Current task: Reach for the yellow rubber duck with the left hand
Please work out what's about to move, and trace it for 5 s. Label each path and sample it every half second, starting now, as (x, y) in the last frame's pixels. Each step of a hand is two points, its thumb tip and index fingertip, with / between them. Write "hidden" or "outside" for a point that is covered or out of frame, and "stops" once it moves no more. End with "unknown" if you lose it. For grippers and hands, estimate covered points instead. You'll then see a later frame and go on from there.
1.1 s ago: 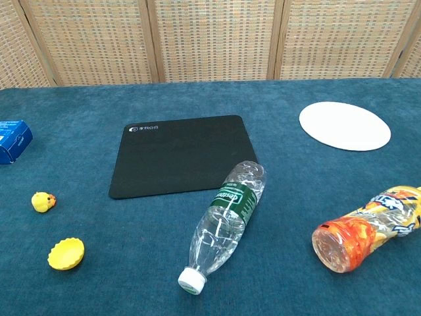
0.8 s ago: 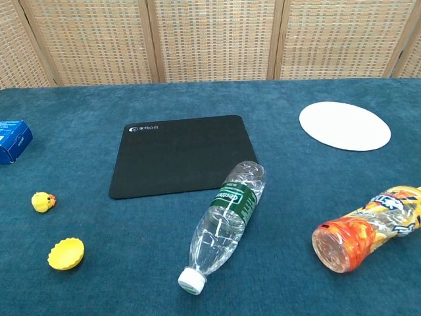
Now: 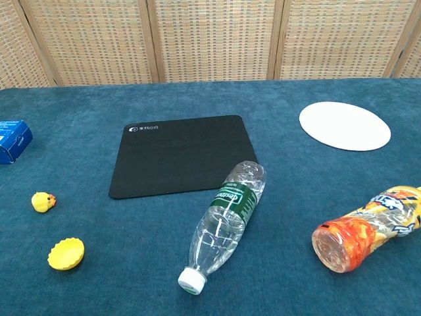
yellow rubber duck: (43, 202) (43, 202) (43, 202) (43, 202) (43, 202) (43, 202) (41, 204) (37, 209) (42, 201) (51, 209) (56, 239)
left robot hand: outside outside (0, 190)/(3, 162) (0, 202)/(25, 176) (14, 209)/(43, 183) (22, 210)/(49, 188) (28, 215)/(50, 197) (29, 216)/(46, 203) (34, 208)/(50, 196) (41, 217)/(61, 203) (44, 247)/(68, 230)

